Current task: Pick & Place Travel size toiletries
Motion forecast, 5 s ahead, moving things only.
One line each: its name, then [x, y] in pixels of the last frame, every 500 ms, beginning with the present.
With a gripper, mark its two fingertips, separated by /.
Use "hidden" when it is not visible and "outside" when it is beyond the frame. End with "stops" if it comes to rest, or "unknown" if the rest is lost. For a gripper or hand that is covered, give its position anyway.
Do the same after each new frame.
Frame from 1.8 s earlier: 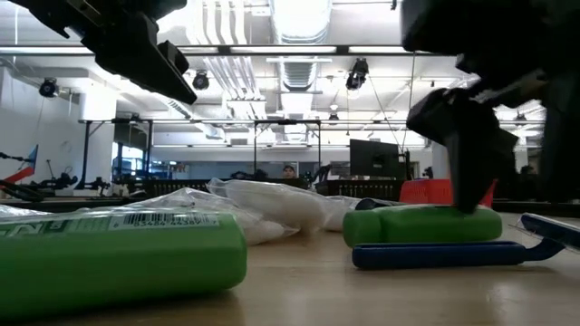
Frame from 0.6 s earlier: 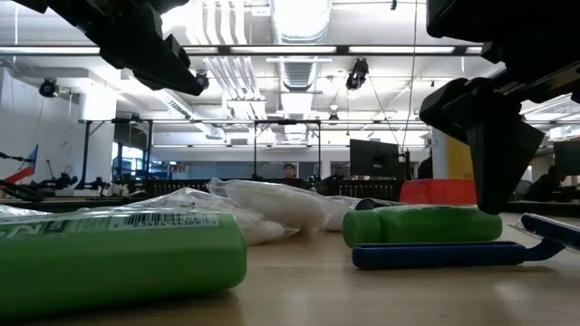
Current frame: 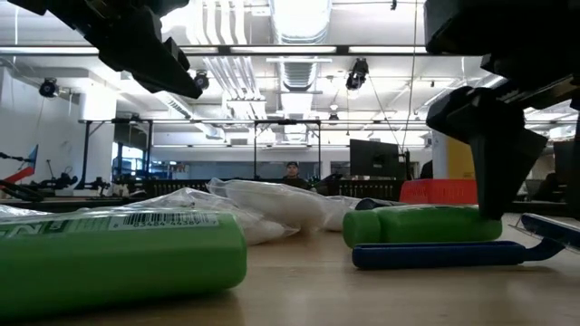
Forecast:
blue disposable razor: [473, 250] [473, 250] [468, 248] [471, 250] [471, 244] [470, 208] [385, 134] [335, 87] [329, 72] [329, 83] [327, 88]
robot's left gripper: [200, 92]/[196, 88] [200, 93]/[197, 87] [199, 94]/[196, 89] [200, 92]/[198, 86] [202, 90]/[199, 84] [202, 89]/[199, 83] [204, 87]/[201, 81] [218, 82]/[218, 78] [234, 62]/[235, 57] [252, 71]/[251, 60] [267, 97]/[269, 67]
robot's right gripper: outside/[494, 219] [570, 214]/[484, 214] [542, 240]/[465, 231] [544, 291]/[481, 271] [515, 275]/[502, 271] [500, 236]/[494, 235] [400, 136]/[398, 135] [341, 93]/[340, 89] [342, 68]/[341, 64] [342, 85]/[340, 81] [340, 84]/[339, 81]

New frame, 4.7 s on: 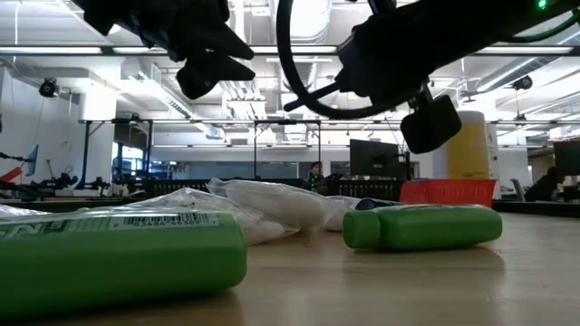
blue disposable razor: [328, 90] [326, 88] [325, 86] [324, 85] [324, 85] [328, 87] [329, 102] [305, 122] [271, 134] [263, 154] [264, 170]
robot's left gripper: [253, 76]/[253, 56] [286, 103]/[287, 73] [316, 112]/[319, 81] [320, 110]/[321, 84] [320, 103]/[320, 91] [318, 105]/[318, 101] [316, 116]/[317, 113] [294, 134]/[296, 132] [257, 155]/[260, 152] [255, 162]/[258, 160] [256, 181]/[260, 177]
robot's right gripper: [342, 85]/[340, 81] [341, 83]/[339, 80] [341, 82]/[340, 78] [342, 81]/[340, 76] [342, 81]/[339, 75] [341, 84]/[338, 76] [351, 92]/[339, 58] [373, 57]/[377, 11] [370, 54]/[379, 17] stops

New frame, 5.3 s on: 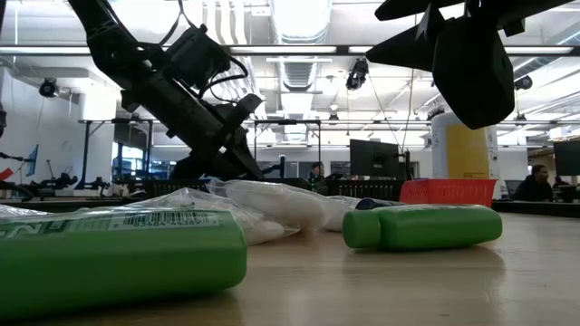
robot's left gripper: [257, 181]/[261, 177] [264, 173]/[271, 166] [264, 155]/[270, 148] [236, 162]/[239, 157] [229, 159]/[231, 153] stops
robot's right gripper: [369, 56]/[378, 19] [369, 58]/[378, 17] [370, 57]/[378, 20] [369, 61]/[379, 18] [369, 58]/[379, 22] [368, 61]/[379, 21] [369, 59]/[379, 23] [368, 61]/[380, 21] [360, 99]/[366, 70] [356, 166]/[357, 153] [410, 182]/[401, 177]

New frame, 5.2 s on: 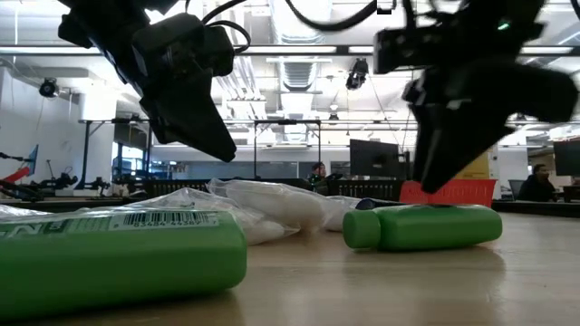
dark blue tube: [399, 216] [399, 216] [399, 216] [399, 216] [399, 216] [399, 216] [399, 216] [397, 208] [402, 137] [408, 83] [416, 95]
robot's right gripper: [421, 190]/[413, 181] [426, 203]/[400, 186] [423, 212]/[394, 196] [421, 212]/[398, 202] [414, 217]/[390, 203] [424, 231]/[401, 218] [418, 231]/[402, 223] [408, 217]/[404, 215] [386, 98]/[386, 98] [405, 87]/[405, 87] [409, 95]/[410, 95]

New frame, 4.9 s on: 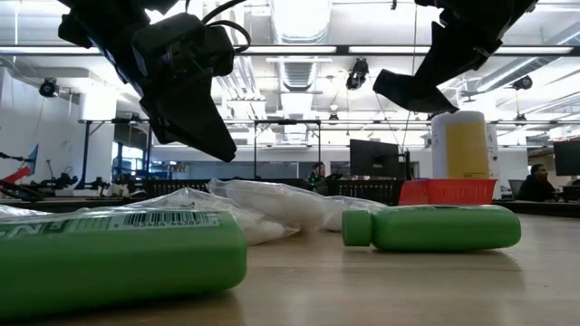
dark blue tube: [414, 93] [428, 112] [439, 139] [434, 156] [434, 170] [439, 181] [446, 193] stops
robot's left gripper: [231, 156]/[233, 150] [231, 156]/[233, 150] [231, 156]/[233, 150] [231, 156]/[233, 150] [231, 156]/[233, 150] [231, 156]/[233, 150] [235, 155]/[239, 150] [238, 152]/[243, 148] [234, 142]/[241, 141] [216, 146]/[222, 148] [203, 136]/[208, 138]
robot's right gripper: [409, 95]/[410, 95] [447, 119]/[448, 118] [428, 142]/[429, 141] [425, 154]/[427, 154] [429, 172]/[431, 172] [427, 174]/[435, 173] [414, 169]/[426, 168] [393, 157]/[402, 152] [387, 144]/[396, 135] [372, 127]/[383, 117] [369, 127]/[384, 117]

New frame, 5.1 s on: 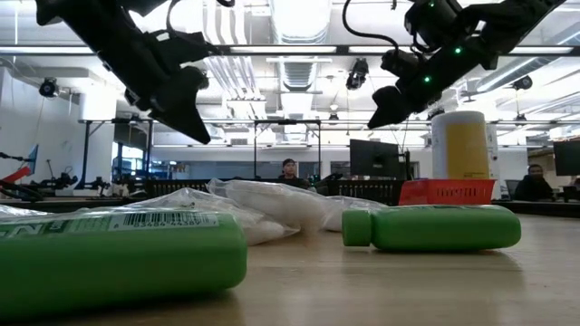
robot's right gripper: [368, 127]/[385, 119] [354, 112]/[362, 135] [382, 129]/[389, 157] [406, 113]/[405, 148] [406, 114]/[404, 148] [397, 118]/[392, 135] [380, 103]/[379, 116] [357, 74]/[357, 83] [357, 85]/[358, 94] stops

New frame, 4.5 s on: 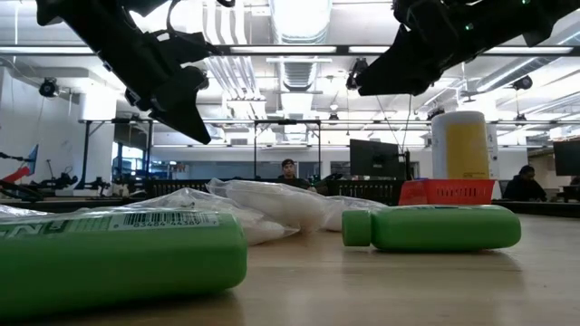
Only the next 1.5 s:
robot's right gripper: [355, 83]/[358, 94] [355, 85]/[358, 93] [352, 94]/[359, 99] [354, 99]/[360, 102]

